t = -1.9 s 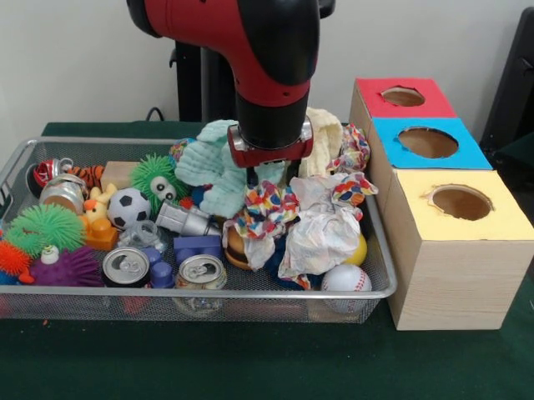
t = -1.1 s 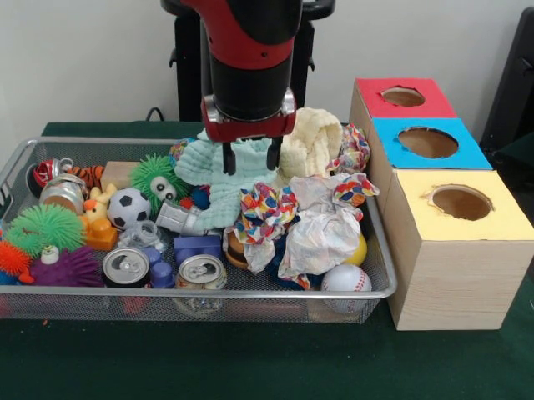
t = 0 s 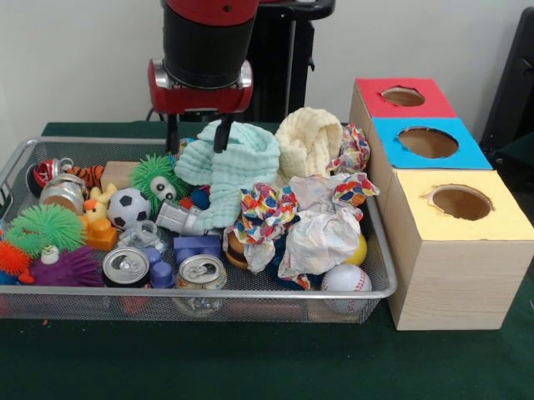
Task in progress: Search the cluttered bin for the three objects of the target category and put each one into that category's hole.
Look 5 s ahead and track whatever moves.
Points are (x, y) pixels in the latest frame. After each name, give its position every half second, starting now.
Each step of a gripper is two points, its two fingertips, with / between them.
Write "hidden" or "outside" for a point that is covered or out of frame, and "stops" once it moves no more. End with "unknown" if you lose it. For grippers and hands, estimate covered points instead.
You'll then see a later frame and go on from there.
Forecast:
gripper: (209, 153)/(175, 155) (172, 179)/(138, 179) (147, 203)/(113, 203) (134, 216)/(100, 216) (137, 223)/(104, 223) (143, 223)/(112, 223) (155, 225)/(125, 226) (159, 229)/(130, 229) (158, 233)/(128, 233) (158, 235)/(129, 235) (158, 236)/(137, 236)

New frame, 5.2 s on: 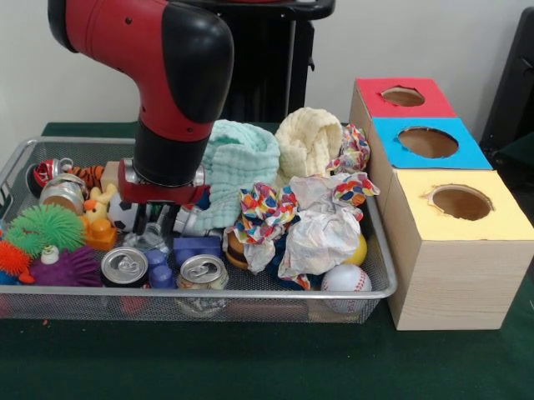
crushed clear plastic bottle: (146, 242) (152, 242) (150, 234) (152, 208) (183, 160) (240, 131) (304, 106) (359, 91) (361, 90) (378, 95) (405, 99)
gripper: (155, 236)/(142, 236) (162, 236)/(149, 237) (159, 228)/(146, 228) (162, 196)/(147, 195) (188, 149)/(174, 148) (240, 116)/(225, 117) (313, 92)/(299, 92) (369, 79)/(355, 78) (372, 79)/(358, 77) (381, 86)/(367, 84) (418, 89)/(404, 88)

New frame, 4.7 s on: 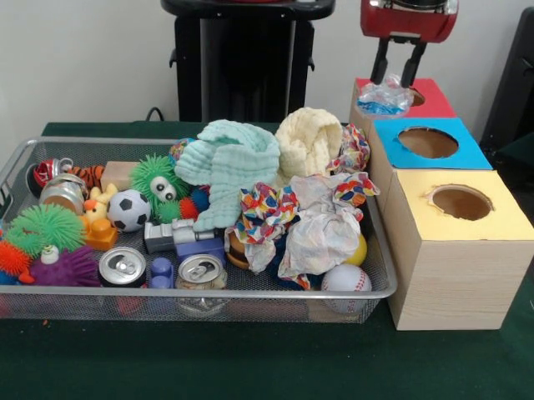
crushed clear plastic bottle: (385, 97) (418, 101) (425, 103) (427, 106) (428, 112) hidden hidden hidden hidden hidden hidden
gripper: (394, 87)/(380, 85) (429, 90)/(414, 89) (435, 93)/(421, 91) (437, 96)/(423, 95) (438, 101)/(424, 99) (446, 108)/(415, 104) (445, 108)/(413, 104) (426, 112)/(394, 107) (352, 120)/(321, 113) (310, 141)/(279, 134) (291, 159)/(260, 154)

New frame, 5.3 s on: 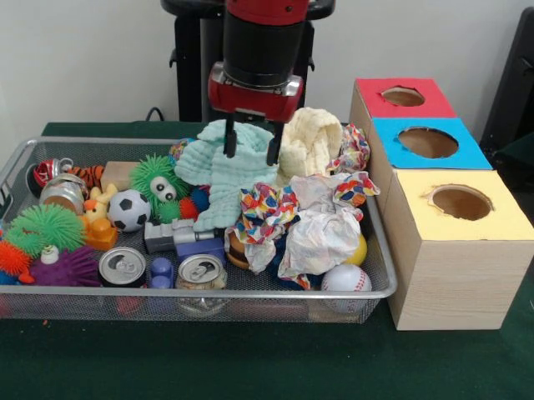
multicolored spiky caterpillar toy: (12, 259) (12, 259) (12, 259) (12, 259) (12, 259) (12, 259) (11, 261) (10, 264) (11, 263) (22, 260) (53, 250)
green spiky ball: (50, 230) (50, 230) (50, 230) (50, 230) (50, 230) (53, 229) (57, 229) (57, 229) (58, 229) (65, 229) (70, 228)
crushed clear plastic bottle: hidden hidden hidden hidden hidden hidden (3, 232) (3, 232) (3, 232) (6, 228) (18, 220)
gripper: (262, 164)/(231, 158) (199, 174)/(168, 169) (159, 191)/(128, 186) (110, 214)/(77, 208) (52, 236)/(16, 230) (18, 252)/outside (25, 262)/outside (21, 262)/outside (10, 258)/(10, 258) (32, 253)/(32, 253) (74, 247)/(74, 247)

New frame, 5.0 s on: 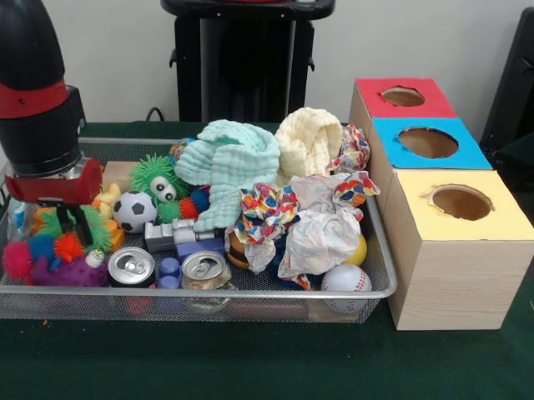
multicolored spiky caterpillar toy: (53, 250) (78, 240) (109, 232) (127, 226) (141, 233) (142, 252) stops
purple spiky toy: (73, 273) (83, 272) (94, 268) (97, 266) (82, 269) (63, 273) stops
green spiky ball: (70, 228) (77, 223) (83, 220) (84, 220) (73, 228) (62, 235) stops
crushed black can: (132, 273) (139, 273) (146, 273) (150, 274) stops
crushed gold can: (205, 281) (211, 278) (219, 276) (224, 275) stops
gripper: (73, 247)/(73, 247) (100, 242)/(100, 242) (124, 236)/(124, 236) (163, 221)/(152, 221) (192, 199)/(163, 200) (198, 176)/(171, 177) (186, 172)/(158, 172) (144, 179)/(115, 177) (115, 183)/(83, 180) (98, 185)/(65, 181) (69, 189)/(35, 184)

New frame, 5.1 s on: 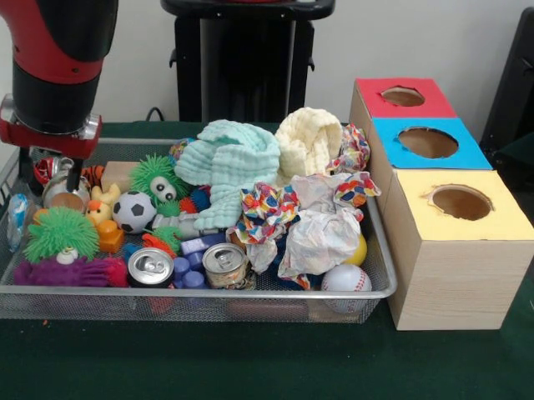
gripper: (59, 190)/(24, 184) (41, 198)/(6, 191) (43, 203)/(9, 197) (37, 211)/(3, 205) (31, 216)/outside (22, 218)/outside (13, 213)/outside (13, 211)/outside (10, 209)/outside (11, 206)/outside (35, 200)/(3, 194)

